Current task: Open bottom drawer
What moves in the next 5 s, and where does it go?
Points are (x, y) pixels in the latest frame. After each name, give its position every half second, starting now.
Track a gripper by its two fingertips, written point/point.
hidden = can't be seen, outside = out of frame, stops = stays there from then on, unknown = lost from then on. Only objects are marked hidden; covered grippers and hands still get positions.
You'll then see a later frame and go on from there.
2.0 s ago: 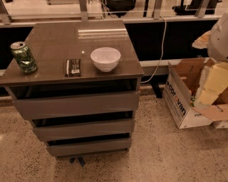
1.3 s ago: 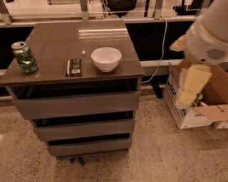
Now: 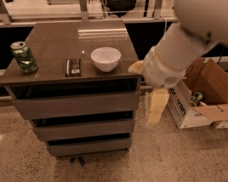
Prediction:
robot gripper with yellow fingers: (129, 70)/(152, 122) (122, 91)/(142, 147) (126, 100)/(144, 156) (133, 111)/(148, 166) (137, 115)/(148, 167) (137, 114)/(146, 163) (135, 113)/(144, 162) (123, 114)/(130, 158) (115, 116)/(122, 158) (110, 120)/(117, 160) (105, 126)/(112, 165)

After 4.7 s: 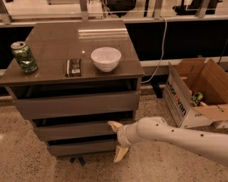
robot gripper with yellow fingers: (108, 122)/(115, 162) (104, 128)/(110, 166) (102, 132)/(108, 168) (102, 134)/(107, 170) (102, 136)/(107, 172) (103, 138)/(109, 172) (105, 140)/(112, 173) (107, 140)/(112, 171) (108, 139)/(113, 170) (109, 138)/(114, 167) (110, 138)/(114, 163)

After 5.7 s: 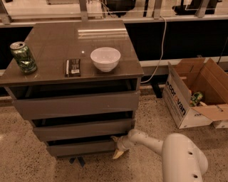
gray wooden drawer: (89, 144) (89, 147) (89, 151) (89, 153) (89, 155) (89, 156) (89, 156) (89, 156) (89, 157) (89, 159) (90, 161)
robot gripper with yellow fingers: (111, 137)/(114, 159) (111, 141)/(112, 162) (110, 150)/(112, 170) (109, 154)/(111, 175) (107, 158)/(111, 179) (106, 160)/(110, 181) (107, 155)/(112, 181) (107, 155)/(112, 181) (107, 159)/(110, 178) (107, 165)/(108, 176) (107, 170)/(109, 180)

